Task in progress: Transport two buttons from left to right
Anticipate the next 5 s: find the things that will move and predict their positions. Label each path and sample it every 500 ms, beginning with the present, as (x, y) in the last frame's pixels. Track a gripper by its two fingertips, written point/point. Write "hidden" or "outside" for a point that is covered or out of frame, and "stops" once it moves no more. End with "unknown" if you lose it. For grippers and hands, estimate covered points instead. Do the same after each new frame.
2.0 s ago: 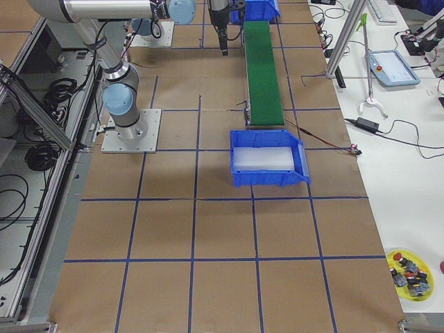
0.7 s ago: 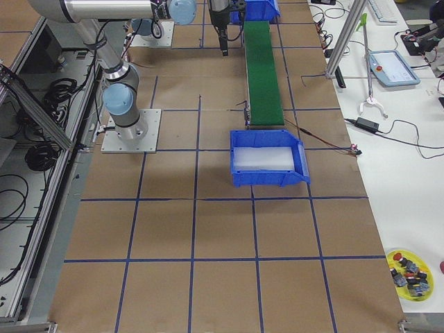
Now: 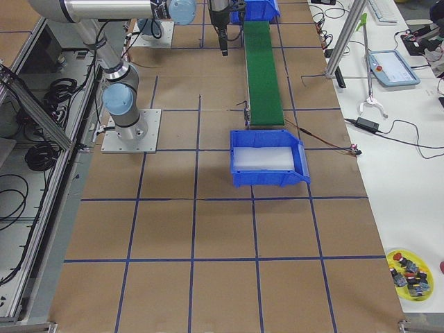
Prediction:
robot's left gripper: outside outside outside outside outside/(245, 1) (242, 3)/(243, 10) (241, 7)/(241, 14) (240, 9)/(241, 13) (241, 6)/(242, 9) outside outside

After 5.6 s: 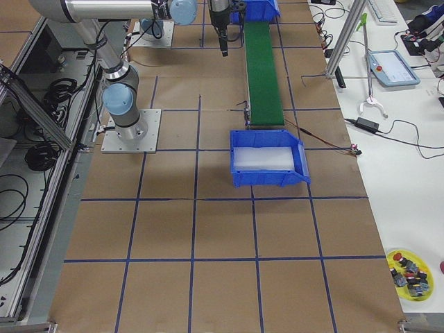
yellow-capped push button: hidden (259, 9) (259, 17) (259, 26) (259, 32) (259, 34) (260, 36) (260, 39) (260, 42) (260, 45) (261, 48)
robot's left gripper: outside (258, 8)/(258, 11) (261, 24)/(260, 28) (259, 29)/(259, 33) (262, 16)/(261, 25) outside/(265, 5) outside outside outside outside (256, 3)/(256, 10)

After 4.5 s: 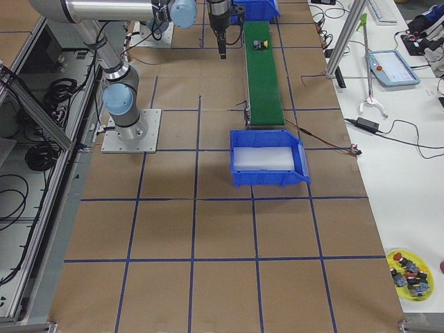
yellow-capped push button: (260, 45) (261, 48) (261, 51) (261, 54) (262, 56) (262, 59) (263, 62) (263, 65) (264, 68) (264, 71) (265, 74)
robot's left gripper: outside (256, 3)/(256, 10) (255, 6)/(255, 13) (255, 9)/(255, 12) outside/(255, 0) outside outside (260, 2)/(261, 5) (258, 16)/(259, 20) (257, 25)/(258, 29) (258, 18)/(260, 26)
robot's right gripper: (223, 46)/(223, 59) (223, 50)/(223, 64) (224, 52)/(224, 65) (224, 52)/(224, 65) (225, 54)/(225, 67) (230, 58)/(230, 71) (231, 61)/(231, 74) (231, 61)/(231, 74) (231, 61)/(232, 74) (241, 63)/(241, 76) (252, 64)/(253, 77)

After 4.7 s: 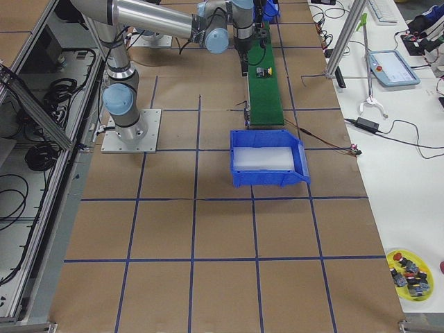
yellow-capped push button: (264, 72) (265, 76) (265, 79) (266, 83) (266, 87) (266, 92) (272, 93) (276, 102) (268, 134) (262, 152) (257, 156)
robot's left gripper: (256, 24)/(258, 30) (259, 13)/(261, 21) outside/(254, 6) outside outside stops
robot's right gripper: (246, 63)/(247, 76) (254, 65)/(255, 79) (266, 64)/(268, 78) (272, 72)/(273, 86) (270, 79)/(271, 93) (264, 91)/(265, 101) (271, 97)/(273, 101) (285, 109)/(288, 115) (274, 141)/(276, 148) (260, 154)/(262, 161) (252, 158)/(253, 164)

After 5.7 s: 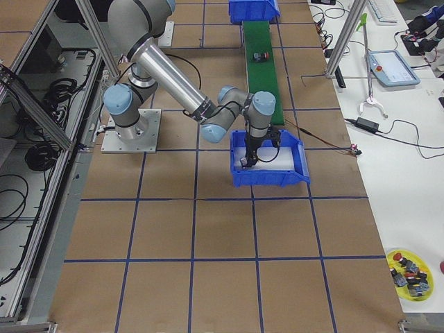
red-capped push button: (261, 57) hidden hidden hidden hidden (262, 70) (263, 72) (263, 75) (263, 78) (263, 80) (264, 84)
robot's right gripper: (248, 159)/(249, 167) (251, 152)/(253, 166) (268, 133)/(270, 150) (282, 103)/(285, 120) (283, 64)/(286, 80) (276, 58)/(278, 73) (273, 63)/(274, 78) (268, 65)/(268, 79) (264, 67)/(264, 81) (263, 71)/(263, 85) (263, 77)/(264, 91)

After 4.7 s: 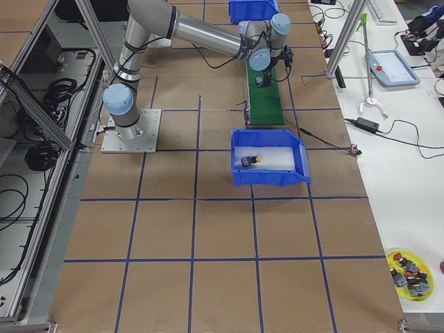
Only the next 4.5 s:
red-capped push button: (264, 81) (264, 85) (267, 87) (277, 87) (283, 115) (281, 136) (281, 150) (280, 160) stops
robot's right gripper: (264, 73)/(264, 87) (262, 79)/(263, 92) (262, 89)/(263, 95) (273, 88)/(275, 93) (280, 111)/(282, 118) (277, 137)/(279, 145) (280, 152)/(281, 160) (276, 159)/(277, 167) (274, 158)/(276, 168) (278, 145)/(282, 163)

